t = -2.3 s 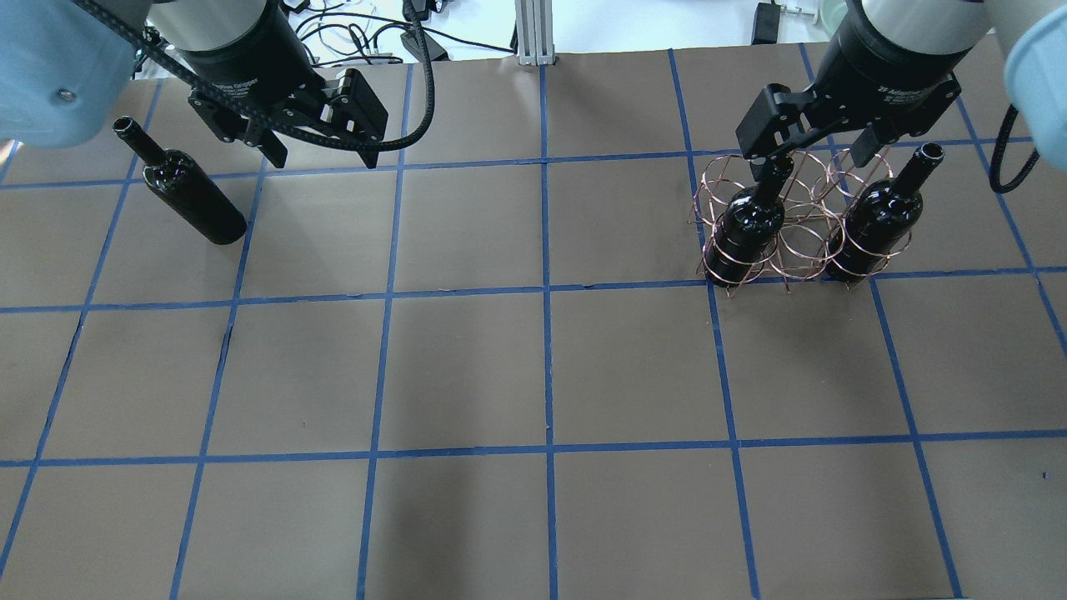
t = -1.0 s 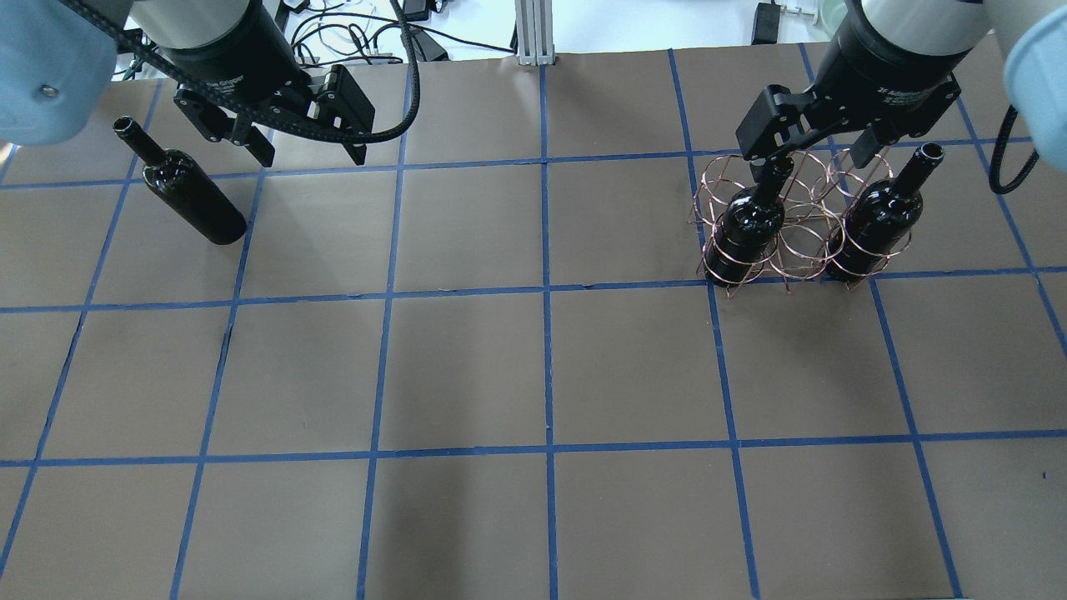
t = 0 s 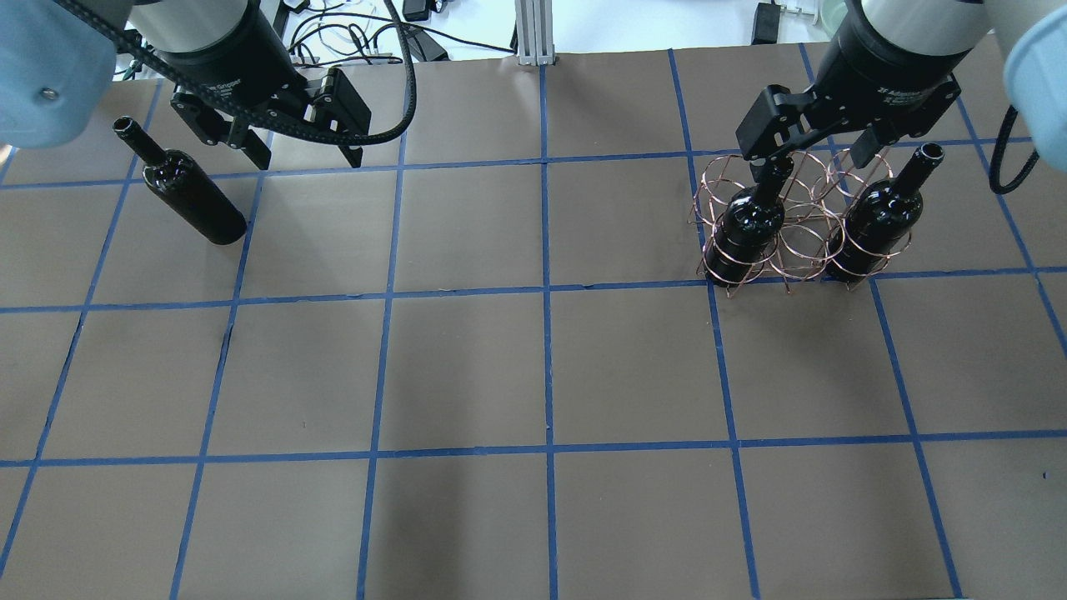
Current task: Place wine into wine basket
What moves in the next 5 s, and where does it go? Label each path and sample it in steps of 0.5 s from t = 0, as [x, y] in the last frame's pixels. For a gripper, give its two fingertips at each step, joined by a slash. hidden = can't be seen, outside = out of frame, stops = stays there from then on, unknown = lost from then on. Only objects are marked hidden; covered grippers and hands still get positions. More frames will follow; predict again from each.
dark wine bottle: [188, 190] [188, 190] [188, 190] [188, 190] [188, 190] [188, 190] [188, 190] [188, 190] [181, 187] [210, 171] [297, 189]
robot's left gripper: [272, 164]/[356, 162] [249, 157]/[329, 150] [161, 134]/[237, 128] [83, 121]/[155, 116] [70, 124]/[137, 125] [91, 129]/[155, 131] [109, 137]/[164, 138] [125, 143]/[161, 144] [130, 144]/[152, 145] [146, 122]/[169, 124] [245, 128]/[270, 129]

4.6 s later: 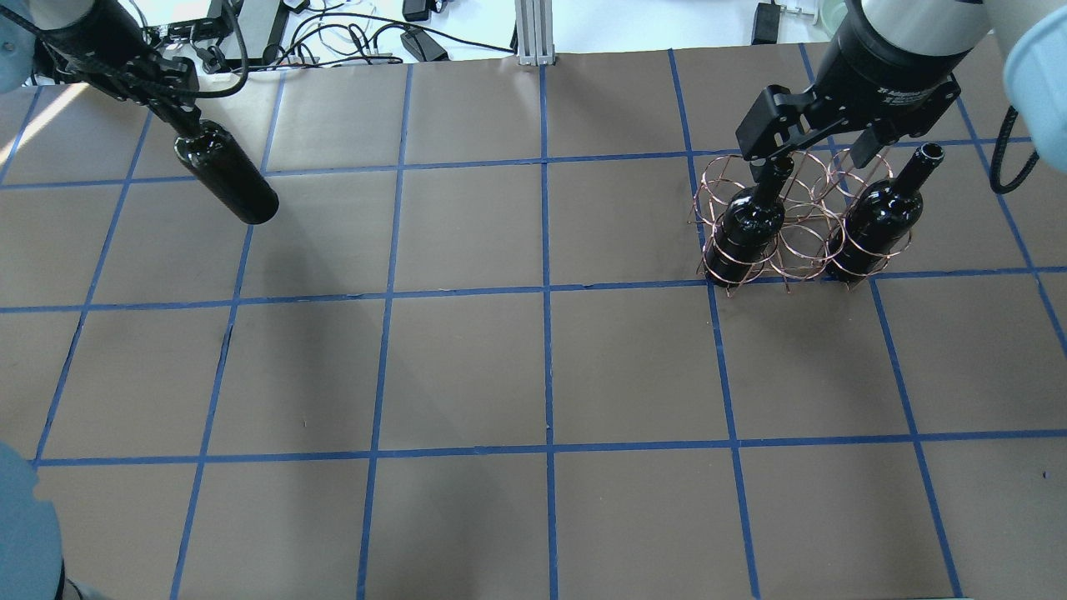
dark wine bottle: [220, 165] [329, 199] [414, 248] [483, 306] [500, 329] [509, 344] stops
robot's left gripper: [170, 116]/[193, 118] [284, 142]/[309, 142] [402, 209]/[428, 209] [463, 261]/[489, 263] [482, 278]/[508, 280] [480, 291]/[508, 293] [452, 266]/[525, 270] [372, 192]/[449, 189] [242, 149]/[318, 144] [186, 145]/[261, 142] [157, 149]/[235, 147]
robot's right gripper: [758, 174]/[852, 161] [758, 174]/[852, 161] [758, 174]/[852, 162] [758, 175]/[852, 163] [758, 175]/[852, 162] [758, 175]/[852, 163] [758, 175]/[852, 163] [749, 178]/[844, 165] [645, 213]/[743, 211] [525, 249]/[616, 266] [465, 271]/[543, 292]

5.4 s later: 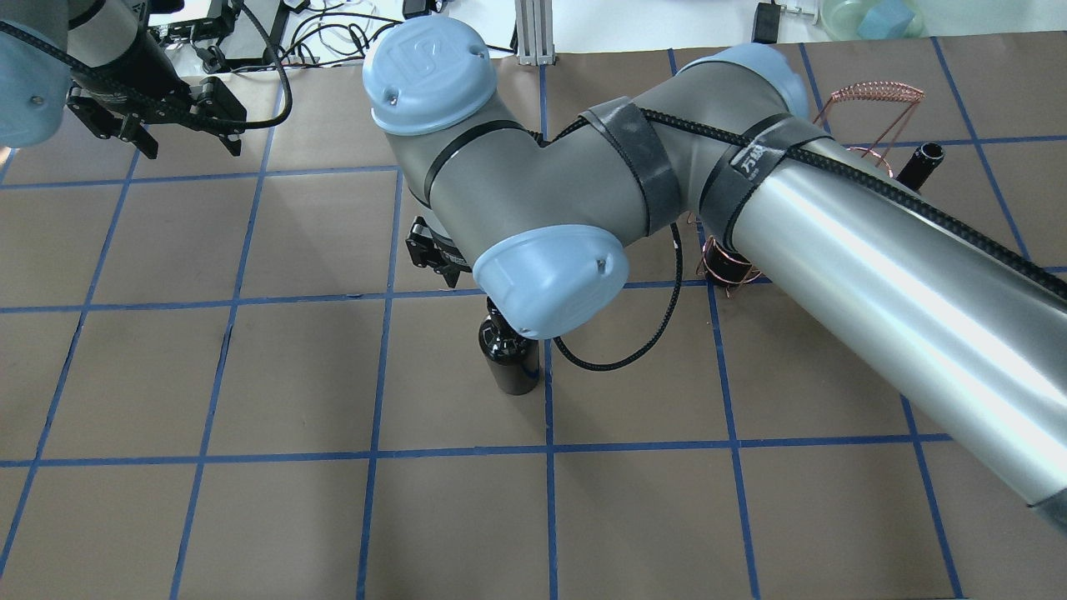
dark wine bottle: [509, 345] [509, 345] [509, 345] [509, 345] [509, 345] [506, 345] [535, 330] [625, 288] [720, 248] [848, 214] [862, 179]
robot's left gripper: [158, 152]/[235, 150] [167, 157]/[243, 154] [177, 159]/[252, 154] stops
robot's right gripper: [460, 282]/[535, 301] [470, 306]/[544, 320] [472, 310]/[546, 320] [476, 316]/[541, 322] [486, 320]/[532, 323] [492, 323]/[519, 325] [487, 310]/[514, 312] [569, 247]/[600, 250] [725, 206]/[759, 206] [868, 168]/[903, 166] [886, 126]/[919, 123]

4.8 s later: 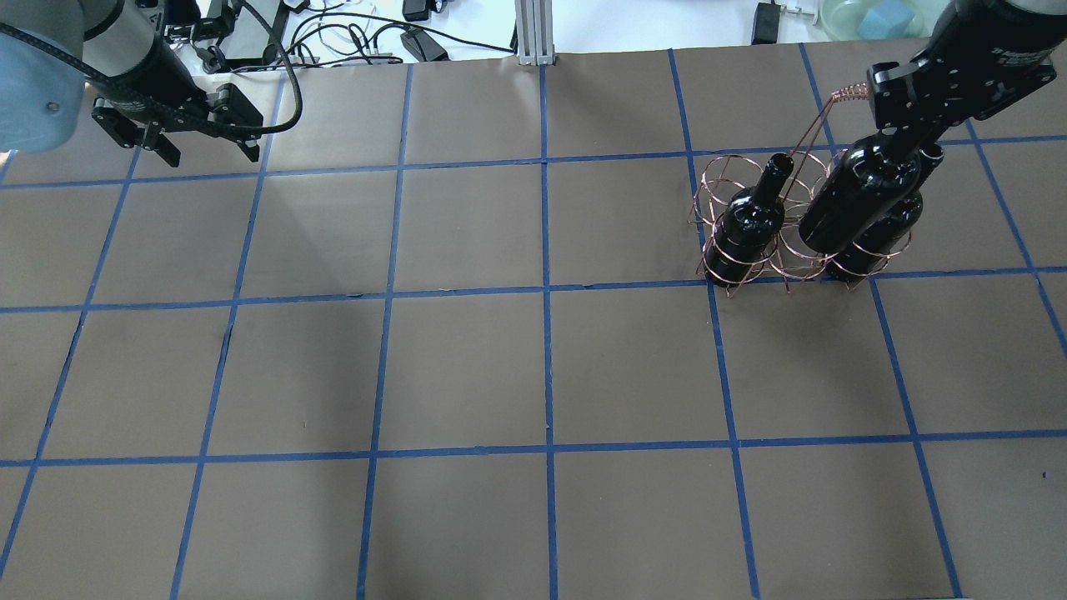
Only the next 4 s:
dark wine bottle: [865, 190] [857, 169] [850, 177] [843, 186] [833, 199] [824, 212] [819, 219] stops
robot's left gripper: [180, 160]/[253, 156] [179, 161]/[253, 156] [178, 162]/[252, 157] [181, 162]/[254, 157] [182, 162]/[255, 157] [182, 163]/[255, 158] [185, 164]/[257, 159] [194, 159]/[269, 155] [216, 164]/[293, 159]
robot's right gripper: [887, 145]/[921, 142] [882, 121]/[914, 118] [874, 128]/[905, 126] [866, 137]/[896, 134] [856, 149]/[885, 145] [844, 166]/[871, 163] [835, 184]/[861, 180] [830, 179]/[881, 172] [818, 173]/[907, 162]

